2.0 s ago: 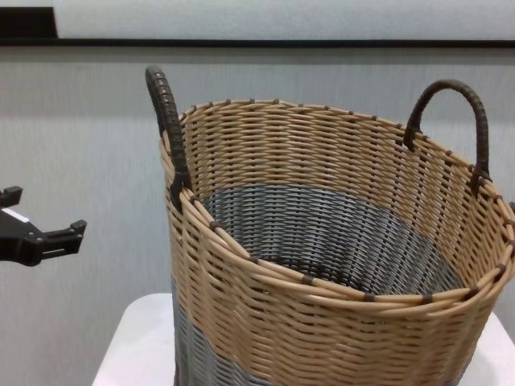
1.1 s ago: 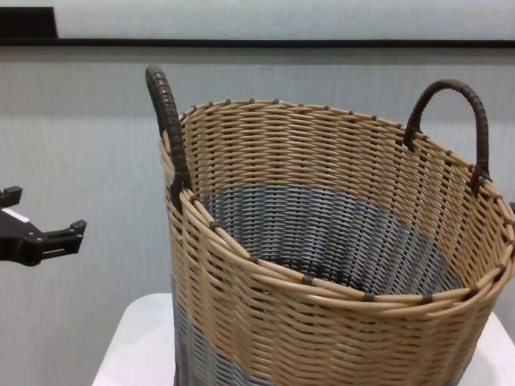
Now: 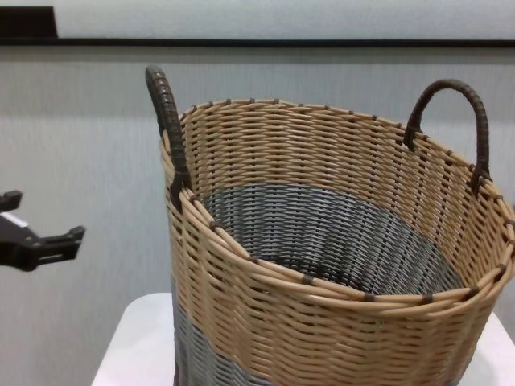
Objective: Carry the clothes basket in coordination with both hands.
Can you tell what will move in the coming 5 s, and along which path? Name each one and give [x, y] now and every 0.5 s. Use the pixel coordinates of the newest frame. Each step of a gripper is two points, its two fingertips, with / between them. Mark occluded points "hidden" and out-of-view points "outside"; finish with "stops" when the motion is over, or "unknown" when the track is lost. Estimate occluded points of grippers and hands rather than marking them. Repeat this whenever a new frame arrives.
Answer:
robot's left gripper: [17, 181]/[75, 215] [18, 150]/[72, 186] [26, 106]/[81, 141] [24, 107]/[79, 141] [26, 109]/[81, 143] [27, 110]/[82, 144] [28, 110]/[82, 144] [28, 110]/[83, 144] [28, 110]/[83, 144] [40, 95]/[97, 123] [30, 58]/[91, 73]
robot's right gripper: outside outside outside outside [467, 110]/outside [439, 113]/[491, 108] [424, 116]/[476, 111] [421, 111]/[473, 106] stops

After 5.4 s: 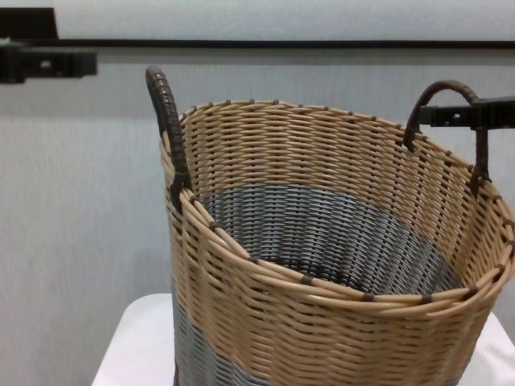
robot's left gripper: [33, 40]/[92, 46] [63, 43]/[119, 42] [86, 72]/[140, 69] [118, 84]/[170, 82] [144, 77]/[195, 78] [159, 79]/[211, 89] [162, 80]/[215, 96] [158, 77]/[211, 94] [158, 78]/[211, 94] [160, 79]/[211, 94] [167, 81]/[205, 92]

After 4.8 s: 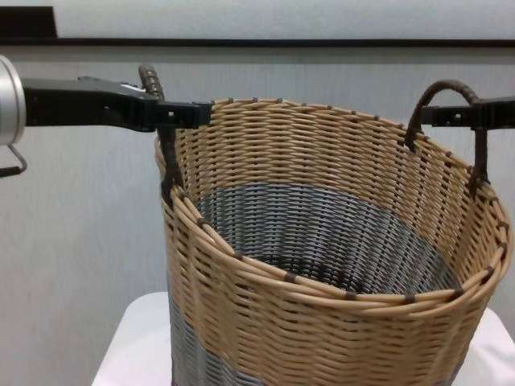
woven wicker clothes basket: [325, 250] [322, 249] [320, 249] [318, 249] [318, 249] [314, 241] [307, 228] [301, 216] [303, 209] stops
robot's left gripper: [164, 80]/[208, 93] [173, 82]/[198, 90] [178, 85]/[186, 87] [179, 86]/[181, 87] [179, 86]/[181, 86] [179, 86]/[181, 86] [175, 64]/[176, 64] [169, 9]/[171, 9] outside outside outside
robot's right gripper: [423, 113]/[470, 108] [431, 112]/[462, 109] [442, 111]/[455, 110] [449, 111]/[453, 110] [450, 111]/[453, 110] [450, 111]/[453, 110] [438, 94]/[441, 94] [419, 47]/[422, 47] [420, 24]/[423, 24] [422, 17]/[425, 17] [422, 19]/[425, 19]

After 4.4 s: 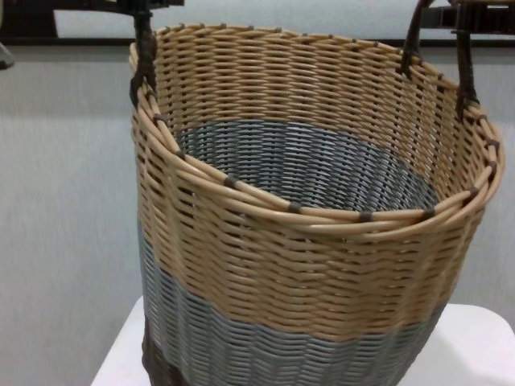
woven wicker clothes basket: [305, 206] [306, 207] [307, 209] [307, 208] [305, 208] [306, 208] [306, 208] [305, 208] [305, 208] [304, 209] [289, 218]
robot's left gripper: outside outside outside outside outside outside outside outside outside outside [165, 3]/[167, 4]
robot's right gripper: [422, 18]/[425, 18] [422, 19]/[425, 19] [423, 20]/[426, 20] [423, 20]/[426, 20] [423, 20]/[426, 21] [423, 21]/[426, 21] [423, 21]/[426, 21] [423, 21]/[426, 21] [423, 21]/[426, 21] [419, 21]/[422, 21] [392, 36]/[395, 36]

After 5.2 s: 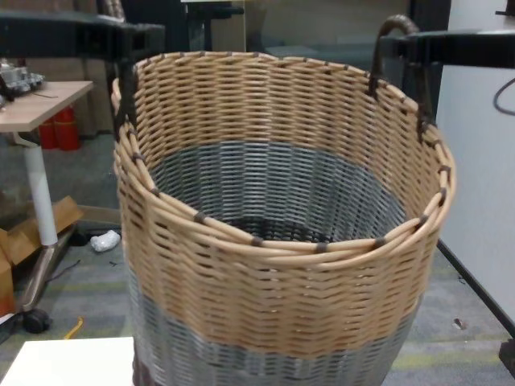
woven wicker clothes basket: [279, 224] [242, 243] [222, 255] [224, 265] [232, 277] [238, 284] [239, 284] [240, 284] [243, 285] [245, 285] [249, 283]
robot's left gripper: [159, 18]/[161, 19] [140, 50]/[142, 51] [128, 74]/[129, 74] [140, 95]/[142, 96] [159, 121]/[160, 122] [164, 136]/[165, 137] [164, 137]/[165, 137] [163, 135]/[166, 136] [161, 132]/[173, 137] [155, 129]/[183, 141] [147, 123]/[189, 141]
robot's right gripper: [376, 49]/[378, 49] [335, 85]/[338, 85] [312, 109]/[314, 108] [305, 128]/[307, 128] [306, 149]/[308, 149] [306, 156]/[309, 155] [306, 156]/[309, 155] [306, 155]/[309, 155] [301, 156]/[311, 154] [291, 157]/[317, 152] [288, 153]/[330, 146]

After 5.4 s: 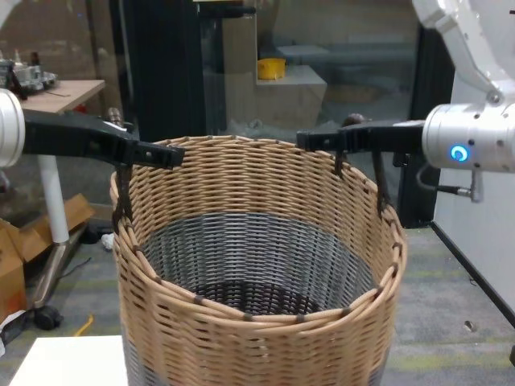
woven wicker clothes basket: [257, 279] [271, 281] [281, 286] [286, 286] [291, 286] stops
robot's left gripper: [138, 121]/[185, 143] [128, 131]/[176, 155] [126, 136]/[173, 160] [129, 137]/[175, 160] [131, 140]/[177, 164] [130, 140]/[176, 165] [130, 141]/[176, 166] [129, 137]/[175, 163] [128, 123]/[174, 150] [125, 93]/[171, 125] [123, 35]/[168, 75]
robot's right gripper: [296, 140]/[342, 134] [299, 140]/[344, 134] [300, 156]/[345, 146] [314, 168]/[359, 152] [329, 176]/[374, 159] [343, 172]/[388, 154] [353, 168]/[398, 149] [360, 156]/[405, 138] [373, 128]/[419, 112] [381, 94]/[429, 83] [384, 65]/[433, 57]

